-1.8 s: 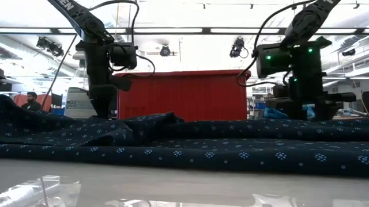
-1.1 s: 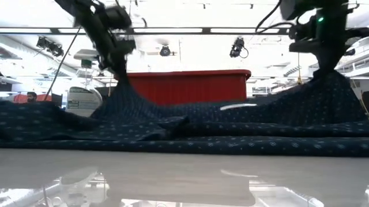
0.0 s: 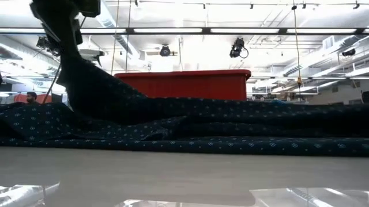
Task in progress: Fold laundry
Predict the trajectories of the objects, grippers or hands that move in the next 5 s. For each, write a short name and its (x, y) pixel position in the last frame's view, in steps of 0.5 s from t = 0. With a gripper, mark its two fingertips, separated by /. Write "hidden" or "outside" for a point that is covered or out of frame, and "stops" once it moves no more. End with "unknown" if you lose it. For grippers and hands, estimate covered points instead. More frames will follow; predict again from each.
navy patterned shorts: (187, 122) (187, 128) (187, 129) (184, 130) (184, 131) (184, 131) (184, 131) (187, 133) (213, 135) (254, 145) (262, 154)
robot's left gripper: (77, 55)/(77, 55) (53, 75)/(50, 69) (80, 73)/(82, 66) (98, 98)/(99, 95) (91, 99)/(92, 97) (89, 99)/(90, 97) (106, 99)/(108, 95) (99, 127)/(104, 122) (120, 151)/(126, 149) (164, 123)/(167, 125) (166, 90)/(164, 78)
robot's right gripper: outside outside (246, 71)/(254, 83) (152, 97)/(160, 106) (139, 126)/(145, 131) (160, 114)/(160, 114) (183, 112)/(187, 115) (291, 108)/(294, 110) outside (307, 124)/(321, 137) (367, 70)/(351, 83)

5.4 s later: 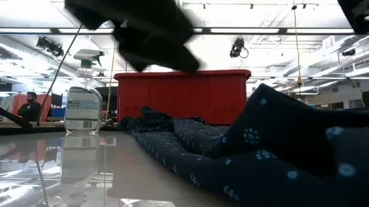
navy patterned shorts: (262, 154) (262, 158) (254, 158) (236, 92) (193, 118) (188, 123) (184, 128) (182, 130) (193, 131) (228, 101) (218, 108)
robot's left gripper: (196, 76)/(189, 52) (266, 157)/(274, 189) outside (211, 8)/(211, 7) (154, 95)/(154, 95) (142, 117)/(149, 118) (127, 81)/(138, 80) (134, 111)/(130, 114) (145, 155)/(150, 165) (164, 3)/(164, 2) (186, 71)/(186, 71)
robot's right gripper: outside outside outside outside (230, 89)/(230, 91) (209, 114)/(210, 121) (223, 80)/(223, 92) (265, 90)/(244, 96) (269, 162)/(264, 162) outside (243, 75)/(242, 76)

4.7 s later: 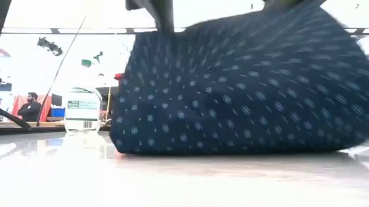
navy patterned shorts: (242, 89) (202, 121) (203, 124) (203, 124) (263, 122) (310, 120) (314, 123) stops
robot's left gripper: (171, 36)/(171, 36) (187, 90)/(187, 90) (181, 112)/(183, 112) (185, 84)/(191, 81) (175, 69)/(183, 66) (163, 66)/(168, 64) (160, 69)/(164, 68) (160, 86)/(163, 84) (162, 76)/(166, 74) (165, 102)/(171, 100) (156, 127)/(162, 127)
robot's right gripper: (277, 7)/(276, 8) (235, 101)/(235, 102) (232, 110)/(235, 114) (211, 88)/(213, 92) (255, 139)/(257, 143) (363, 122)/(362, 125) (289, 44)/(289, 50) (225, 49)/(227, 54) (201, 58)/(204, 62) (192, 58)/(196, 62) (197, 58)/(201, 63)

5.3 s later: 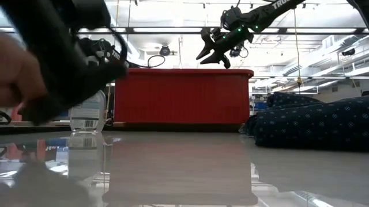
gray cargo shorts: hidden (173, 78) (171, 64) (169, 45) (144, 53) (113, 86) (95, 105) (92, 108) (90, 110) (92, 94) (106, 91)
robot's left gripper: (159, 126)/(159, 126) (168, 57)/(168, 57) (167, 9)/(167, 9) outside outside (142, 52)/(143, 50) (99, 26)/(108, 4) outside outside outside outside
robot's right gripper: (197, 58)/(200, 62) (194, 54)/(197, 59) (194, 46)/(197, 51) (212, 19)/(215, 25) (233, 30)/(236, 36) (262, 56)/(265, 63) (243, 23)/(243, 38) (175, 35)/(180, 50) (170, 19)/(174, 36) (174, 23)/(178, 39) outside/(141, 8)

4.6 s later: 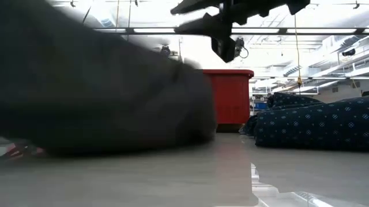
navy patterned shorts: (314, 123) (314, 123) (317, 123) (320, 123) (322, 122) (324, 122) (324, 122) (324, 122) (324, 122) (325, 124) (332, 126)
gray cargo shorts: (92, 89) (110, 92) (113, 104) (117, 116) (118, 117) (118, 117) (117, 113) (116, 110) (150, 63) (147, 72) (167, 86)
robot's right gripper: (173, 17)/(175, 33) outside/(122, 18) (114, 116)/(119, 119) (248, 111)/(247, 112) (125, 42)/(126, 46) (70, 87)/(79, 94) (67, 135)/(74, 138) (97, 106)/(97, 106) outside outside outside

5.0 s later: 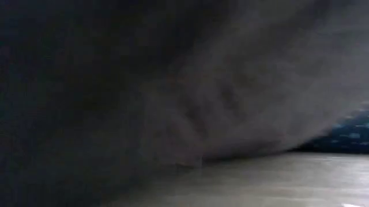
gray cargo shorts: (167, 86) (184, 103) (184, 103) (183, 110) (176, 125) (176, 125) (176, 125) (167, 125) (167, 125) (167, 125) (170, 128)
robot's left gripper: outside outside outside outside/(11, 57) outside (11, 111)/(36, 104) (38, 122)/(61, 118) (27, 121)/(51, 120) (51, 126)/(74, 122) (69, 124)/(83, 123) (62, 137)/(73, 137)
robot's right gripper: outside outside (159, 108)/(159, 108) (198, 134)/(198, 134) (190, 99)/(190, 99) (186, 102)/(186, 102) (186, 100)/(186, 101) (187, 101)/(187, 101) stops

